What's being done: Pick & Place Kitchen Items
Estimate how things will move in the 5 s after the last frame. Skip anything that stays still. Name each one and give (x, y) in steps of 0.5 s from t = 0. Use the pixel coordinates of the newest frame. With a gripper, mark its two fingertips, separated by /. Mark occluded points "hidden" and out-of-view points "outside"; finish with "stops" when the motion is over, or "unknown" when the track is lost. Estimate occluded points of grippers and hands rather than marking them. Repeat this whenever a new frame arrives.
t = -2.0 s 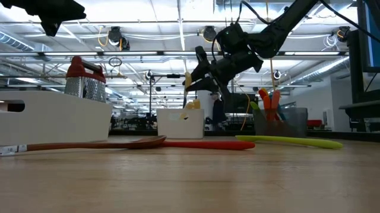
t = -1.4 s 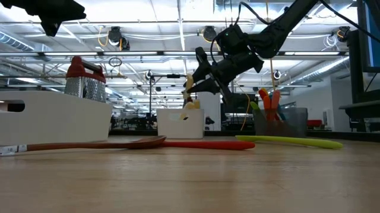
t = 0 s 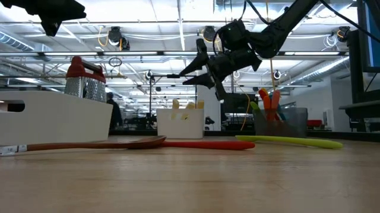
green serving spoon: (289, 141) (289, 141) (289, 141) (289, 141) (289, 141) (289, 141) (289, 141) (289, 141) (289, 141) (289, 140) (272, 118)
robot's right gripper: (180, 75)/(182, 83) (172, 54)/(172, 54) (172, 8)/(172, 8) (196, 16)/(196, 16) (255, 75)/(255, 75) (273, 87)/(274, 90) (280, 96)/(283, 103) (285, 116)/(289, 122) (285, 135)/(288, 137) (315, 161)/(317, 160) (303, 151)/(304, 151)

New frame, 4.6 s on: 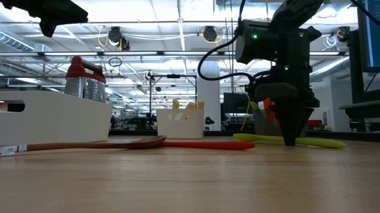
green serving spoon: (289, 140) (266, 110) (239, 77) (220, 48) (200, 19) (192, 1) hidden hidden hidden hidden hidden
robot's left gripper: (89, 20)/(89, 15) (89, 20)/(89, 15) (89, 19)/(89, 14) (88, 16)/(87, 10) outside outside (171, 6)/outside outside (195, 4)/outside outside outside
robot's right gripper: (317, 161)/(318, 160) (298, 138)/(299, 139) (226, 71)/(227, 74) (188, 19)/(188, 23) (185, 8)/(185, 12) outside outside outside stops

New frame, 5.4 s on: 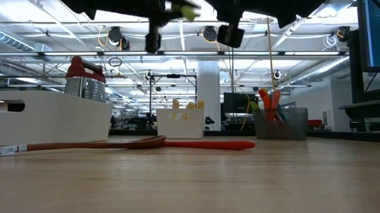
green serving spoon: (184, 10) (133, 23) (71, 35) (34, 50) (37, 62) (40, 79) (40, 84) (38, 90) (33, 106) (33, 110) (33, 110)
robot's left gripper: (201, 6)/(201, 4) (157, 30)/(158, 28) (90, 56)/(91, 55) (42, 66)/(44, 66) (46, 83)/(47, 83) (39, 97)/(40, 96) (41, 101)/(43, 101) (42, 107)/(46, 106) (38, 108)/(50, 106) (37, 97)/(55, 92) (69, 68)/(83, 58)
robot's right gripper: outside outside/(203, 2) outside/(202, 4) outside/(200, 8) outside/(200, 8) outside/(200, 8) outside/(200, 8) outside/(200, 8) outside/(200, 8) outside/(199, 8) outside/(197, 11)

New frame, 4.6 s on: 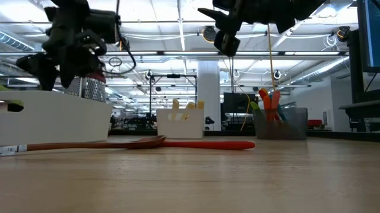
red serving spoon: (200, 144) (200, 144) (200, 144) (200, 144) (200, 144) (200, 144) (200, 144) (200, 144) (200, 144) (200, 144) (207, 140)
robot's left gripper: (40, 93)/(58, 87) (80, 58)/(92, 45) (94, 23)/(96, 7) (85, 13)/outside (74, 2)/outside (72, 2)/outside (70, 6)/outside stops
robot's right gripper: outside/(199, 8) outside/(197, 12) (190, 1)/(188, 16) (185, 6)/(186, 18) (195, 28)/(196, 39) (194, 83)/(193, 90) (194, 101)/(191, 109) (183, 115)/(183, 121) (200, 172)/(204, 168) (232, 185)/(232, 184) (223, 164)/(224, 164)

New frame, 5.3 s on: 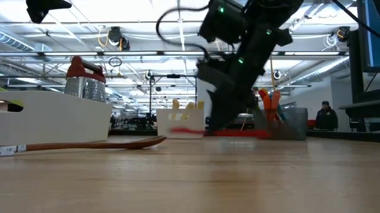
red serving spoon: (220, 133) (179, 77) (165, 14) (173, 0) hidden hidden hidden hidden hidden hidden (107, 16)
robot's left gripper: (72, 7)/outside (80, 15)/outside (106, 2)/outside outside outside outside outside outside outside outside (119, 22)/(120, 18)
robot's right gripper: (214, 137)/(215, 137) (174, 80)/(175, 81) (154, 11)/(154, 13) outside outside outside outside outside outside outside (160, 1)/(160, 10)

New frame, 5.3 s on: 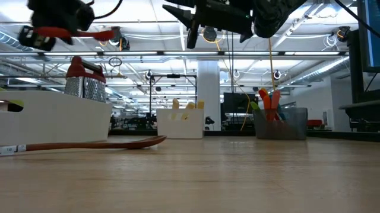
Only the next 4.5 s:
red serving spoon: (75, 34) (28, 49) (31, 64) (33, 79) (34, 90) (33, 95) (33, 98) stops
robot's left gripper: (77, 41)/(79, 38) outside outside (7, 77)/(11, 76) (18, 93)/(26, 90) outside/(9, 85) (60, 55)/(70, 46) (119, 26)/(122, 8) (111, 61)/(110, 43) (108, 92)/(108, 80)
robot's right gripper: outside/(163, 5) (167, 0)/(166, 5) outside outside outside outside outside outside/(230, 2) (255, 13)/(254, 16) (257, 10)/(256, 13)

